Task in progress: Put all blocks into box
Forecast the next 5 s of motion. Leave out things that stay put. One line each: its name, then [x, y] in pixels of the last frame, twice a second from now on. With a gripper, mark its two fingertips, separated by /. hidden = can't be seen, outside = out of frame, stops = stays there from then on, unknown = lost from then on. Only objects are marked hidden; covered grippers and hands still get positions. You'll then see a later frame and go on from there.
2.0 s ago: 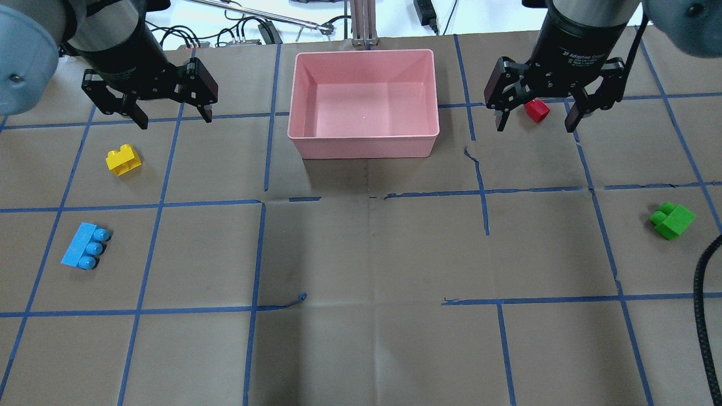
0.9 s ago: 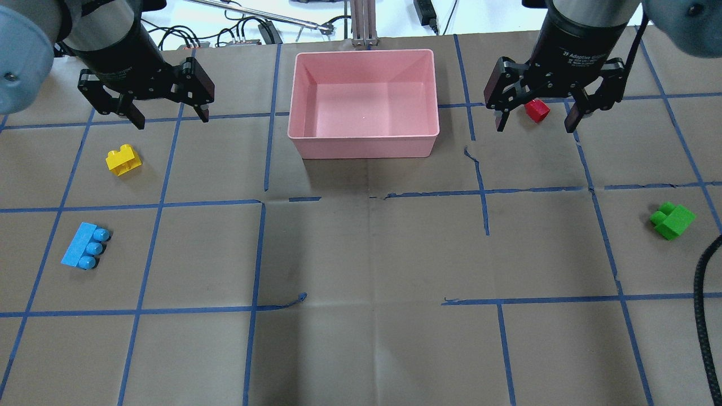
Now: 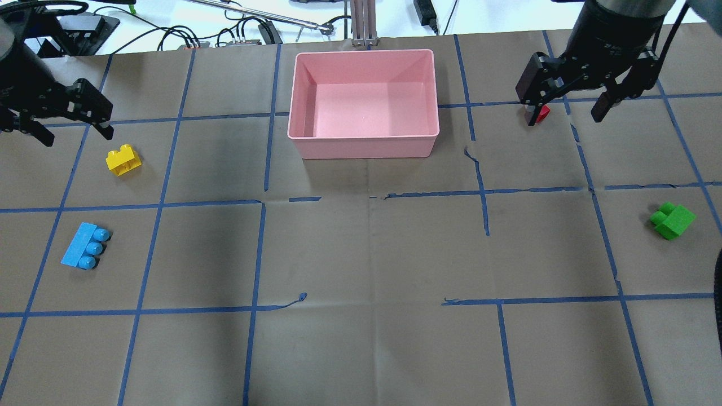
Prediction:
blue block: [86, 246] [86, 246] [86, 246] [86, 246] [86, 246] [83, 244] [72, 231] [88, 193] [197, 107] [283, 85] [318, 101]
green block: [671, 220] [671, 220] [671, 220] [671, 220] [671, 220] [671, 220] [671, 220] [671, 220] [669, 221] [669, 221] [680, 189]
robot's left gripper: [57, 142]/[112, 135] [18, 175]/[60, 180] [35, 201]/[70, 212] [72, 235]/[102, 244] [81, 240]/[107, 248] [84, 241]/[104, 247] [70, 225]/[91, 230] [100, 151]/[125, 157] [188, 96]/[216, 95] [275, 81]/[301, 77] [297, 89]/[329, 84]
robot's right gripper: [532, 123]/[593, 120] [649, 132]/[698, 119] outside outside [696, 222]/[721, 201] [677, 235]/[699, 214] [668, 240]/[690, 220] [662, 236]/[684, 216] [655, 233]/[675, 213] [658, 232]/[673, 216] [671, 200]/[687, 182]

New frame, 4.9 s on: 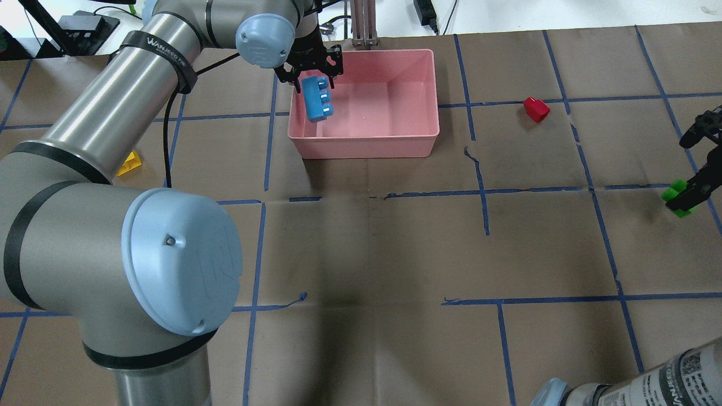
blue block: [317, 98] [323, 116] stops
green block: [680, 197] [680, 139] [639, 108] [513, 100] [414, 97] [403, 105] [392, 113] [384, 120] stops
yellow block: [123, 160] [123, 160] [123, 160] [123, 160] [123, 160] [123, 160] [123, 160] [122, 159] [116, 152] [124, 133] [139, 113]
robot's left gripper: [300, 89]/[328, 85] [262, 84]/[301, 80] [179, 107]/[217, 109] [115, 129]/[138, 147] [105, 131]/[120, 156] [115, 138]/[129, 163] [124, 155]/[137, 178] [126, 158]/[135, 173] [124, 157]/[128, 162] [127, 147]/[132, 152] [163, 116]/[170, 120]
robot's right gripper: [669, 208]/[685, 191] [658, 148]/[682, 132] [572, 96]/[603, 87] [449, 82]/[482, 79] [393, 103]/[422, 103] [377, 104]/[414, 108] [378, 92]/[418, 96] [425, 68]/[468, 67] [490, 66]/[528, 57] [521, 83]/[549, 68] [524, 101]/[549, 86]

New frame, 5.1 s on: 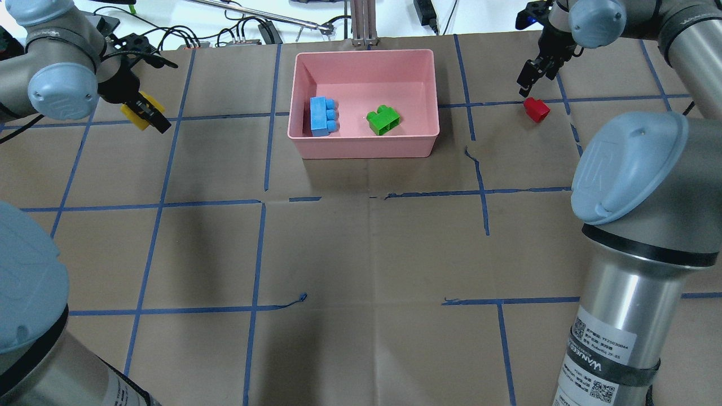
yellow block: [142, 109] [239, 82] [306, 96] [335, 118] [352, 132] stops
red block: [536, 109] [537, 109] [539, 109] [543, 102] [546, 78] [498, 69] [421, 80] [396, 100] [400, 113] [411, 121] [411, 121]
robot's left gripper: [174, 109]/[181, 113] [247, 89]/[256, 90] [309, 101]/[320, 101] [295, 91]/[333, 93] [237, 83]/[280, 81] [180, 83]/[228, 78] [168, 81]/[220, 76] [171, 77]/[225, 74] [169, 85]/[224, 82] [164, 85]/[221, 82] [161, 86]/[218, 82]
robot's right gripper: [525, 105]/[549, 91] [527, 114]/[548, 102] [530, 112]/[544, 104] [533, 108]/[543, 102] [539, 80]/[550, 74] [500, 59]/[514, 55] [406, 80]/[422, 79] [389, 95]/[405, 95] [389, 83]/[427, 82] [420, 74]/[467, 71] [488, 91]/[544, 86]

